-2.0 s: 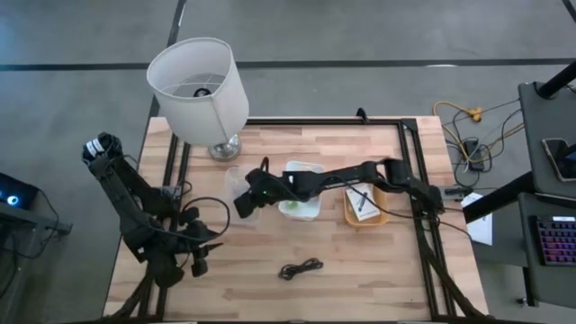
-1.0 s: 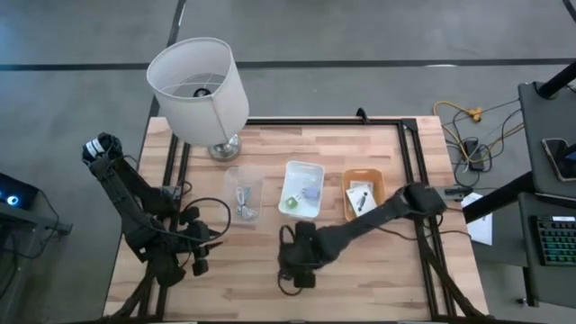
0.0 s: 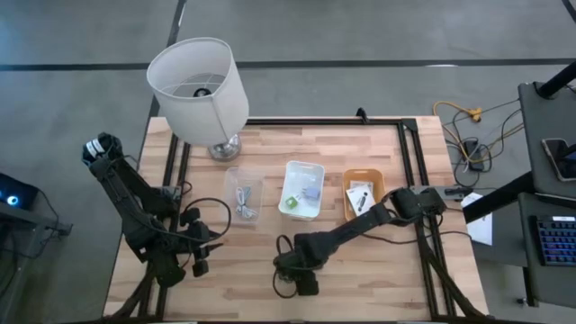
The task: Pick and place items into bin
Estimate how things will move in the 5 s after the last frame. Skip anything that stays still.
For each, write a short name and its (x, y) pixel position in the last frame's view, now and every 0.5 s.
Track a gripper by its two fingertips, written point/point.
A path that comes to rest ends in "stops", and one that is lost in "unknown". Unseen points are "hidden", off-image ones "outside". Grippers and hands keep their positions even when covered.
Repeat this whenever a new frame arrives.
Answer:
robot's right gripper: (302, 276)/(302, 265) (301, 274)/(301, 269) (304, 274)/(303, 266) (289, 268)/(290, 266) (235, 201)/(237, 200) (229, 190)/(237, 188) (296, 247)/(294, 233) (306, 279)/(306, 265) (306, 276)/(306, 262) (303, 272)/(303, 266) (296, 263)/(296, 263)

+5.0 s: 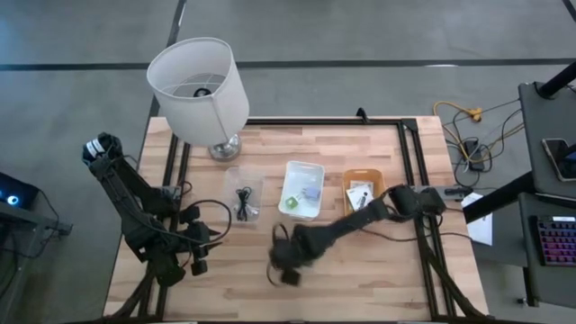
purple bundled cable: hidden (245, 209) (234, 199) stops
robot's left gripper: (220, 236)/(221, 242) (221, 237)/(222, 243) (222, 235)/(223, 241) (223, 232)/(224, 238) (237, 225)/(236, 231) (242, 191)/(242, 197) (230, 176)/(231, 180) (211, 167)/(211, 170) (222, 184)/(222, 189) (223, 188)/(223, 193) (225, 190)/(224, 195)
robot's right gripper: (292, 261)/(292, 260) (243, 211)/(243, 211) (234, 192)/(239, 192) (258, 200)/(266, 189) (307, 215)/(315, 207) (326, 185)/(331, 178) (360, 165)/(364, 159) (389, 160)/(394, 157) (382, 167)/(384, 159) (372, 175)/(372, 166) (366, 190)/(365, 181)

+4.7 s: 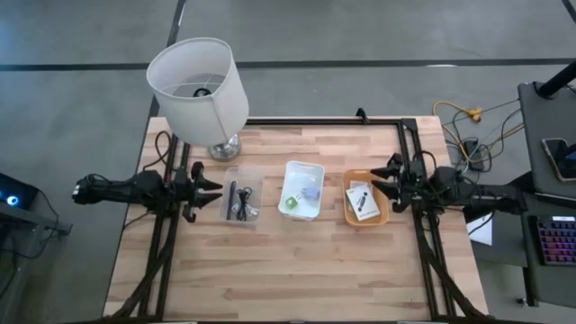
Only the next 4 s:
robot's left gripper: (223, 188)/(223, 193) (226, 192)/(225, 197) (227, 198)/(226, 203) (228, 198)/(227, 204) (227, 196)/(225, 201) (228, 198)/(227, 203) stops
robot's right gripper: (370, 180)/(369, 171) (366, 195)/(365, 185) stops

